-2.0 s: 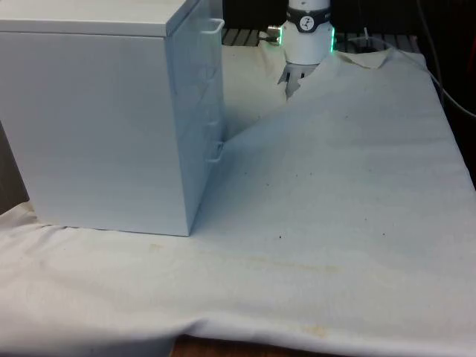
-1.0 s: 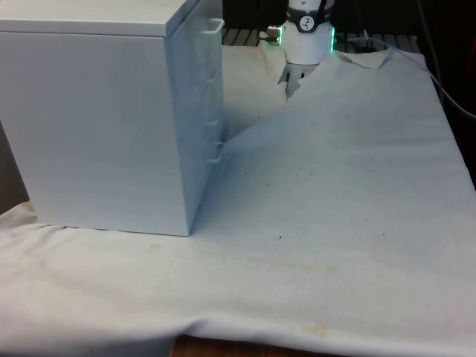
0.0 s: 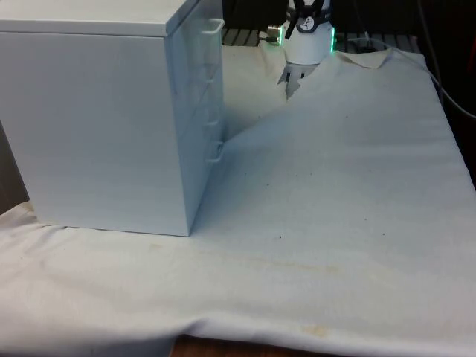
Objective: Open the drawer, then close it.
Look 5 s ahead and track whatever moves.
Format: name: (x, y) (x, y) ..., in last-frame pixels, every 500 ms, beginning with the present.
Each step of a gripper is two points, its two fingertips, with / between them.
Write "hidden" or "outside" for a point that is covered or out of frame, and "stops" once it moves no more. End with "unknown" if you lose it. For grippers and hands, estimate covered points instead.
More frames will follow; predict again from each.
white drawer with handle: (132, 38) (132, 38) (132, 38) (146, 39) (156, 38) (169, 38) (190, 40) (207, 41) (226, 42) (245, 44) (247, 50)
black robot gripper: (286, 38)/(235, 4) (268, 45)/(215, 14) (244, 49)/(213, 28) (237, 45)/(225, 34) (242, 41)/(235, 32) (255, 38)/(248, 29) (275, 42)/(269, 33) (291, 43)/(285, 34) (309, 44)/(303, 35) (326, 46)/(321, 36) (331, 50)/(322, 32)

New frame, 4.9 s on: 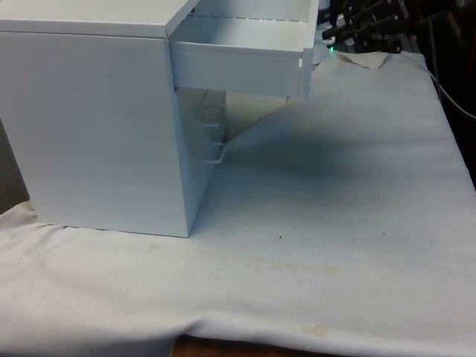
white drawer with handle: (248, 45) (242, 63) (242, 63) (242, 63) (242, 63) (242, 63) (241, 63) (238, 59) (227, 54) (206, 47) (185, 44)
black robot gripper: (328, 47)/(323, 36) (345, 62)/(325, 17) (368, 71)/(345, 16) (374, 71)/(361, 36) (360, 62)/(360, 55) (333, 77)/(346, 64) (316, 77)/(329, 62) (308, 63)/(321, 50) (296, 49)/(308, 38) (277, 35)/(287, 24) (257, 27)/(270, 17)

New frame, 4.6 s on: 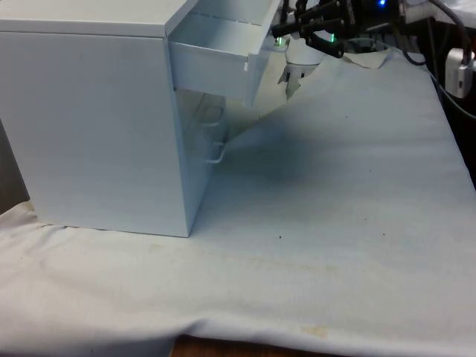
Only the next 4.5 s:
white drawer with handle: (202, 45) (181, 43) (161, 41) (141, 39) (133, 39) stops
black robot gripper: (273, 32)/(283, 21) (253, 26)/(267, 16) (233, 20)/(250, 10) (213, 13)/(233, 5) (201, 12)/(222, 3) (216, 3)/(234, 0) (234, 16)/(245, 1) (245, 28)/(254, 8) (249, 44)/(259, 26) (254, 60)/(252, 44)

